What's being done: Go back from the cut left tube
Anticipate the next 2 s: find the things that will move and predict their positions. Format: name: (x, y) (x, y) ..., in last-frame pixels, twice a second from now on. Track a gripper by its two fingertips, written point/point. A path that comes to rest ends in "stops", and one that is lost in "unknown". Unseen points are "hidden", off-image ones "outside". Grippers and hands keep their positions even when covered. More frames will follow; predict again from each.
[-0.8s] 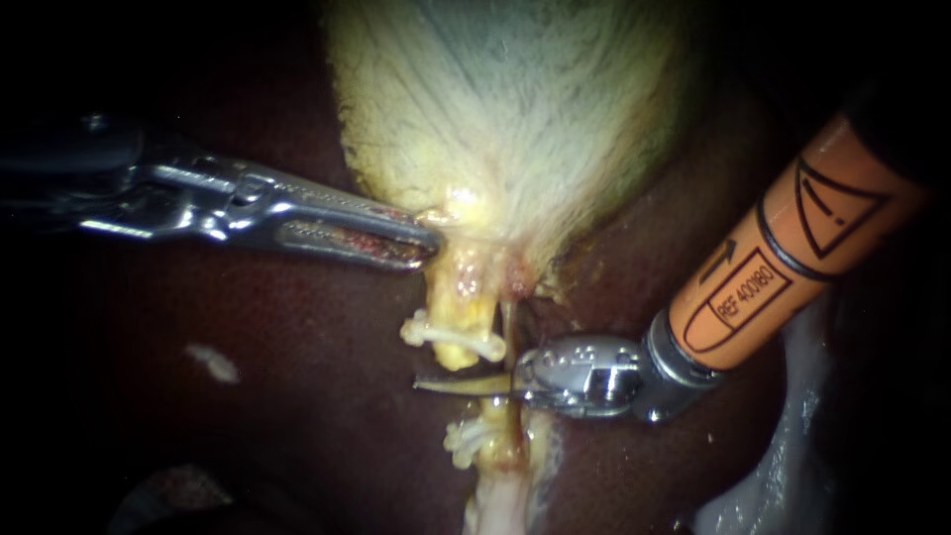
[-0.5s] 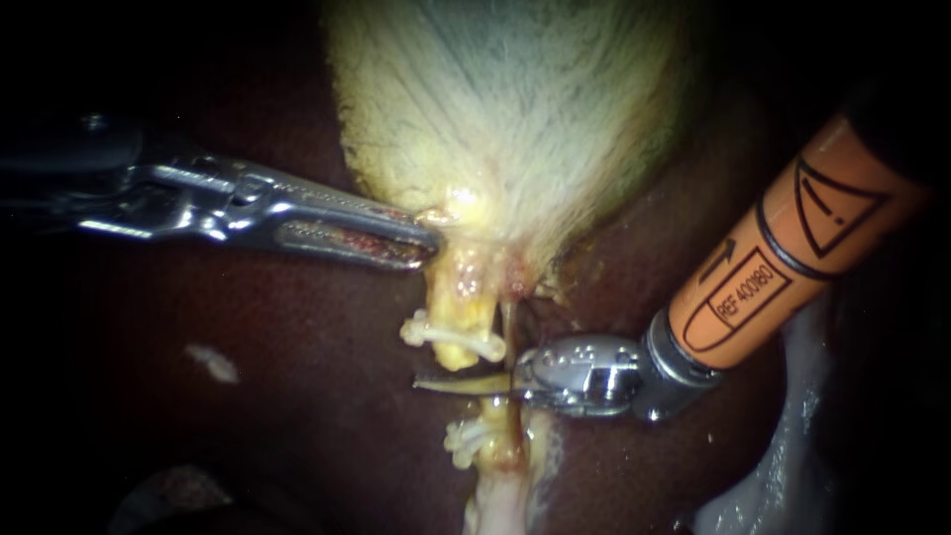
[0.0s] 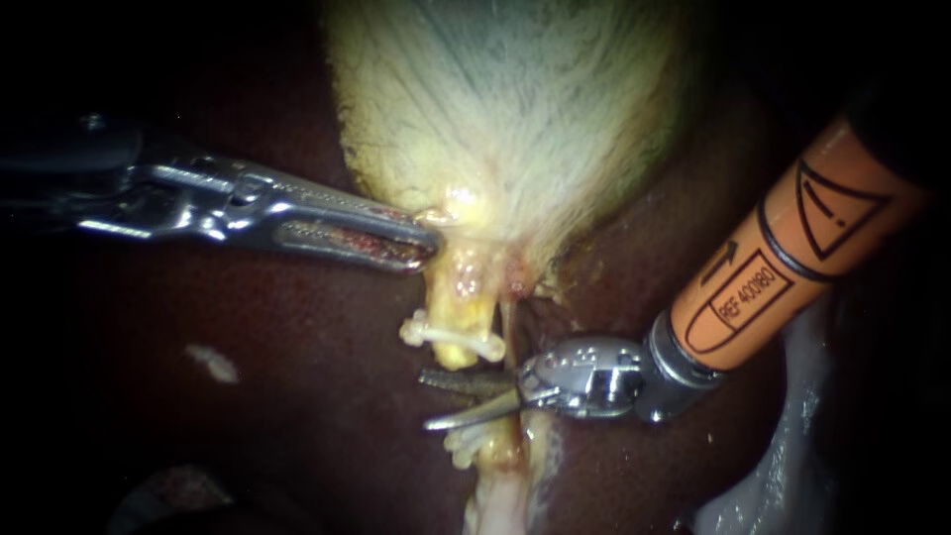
right gripper: (421, 376)/(425, 427) (452, 383)/(461, 451) (514, 356)/(529, 436) (580, 314)/(602, 400) (587, 303)/(608, 389)

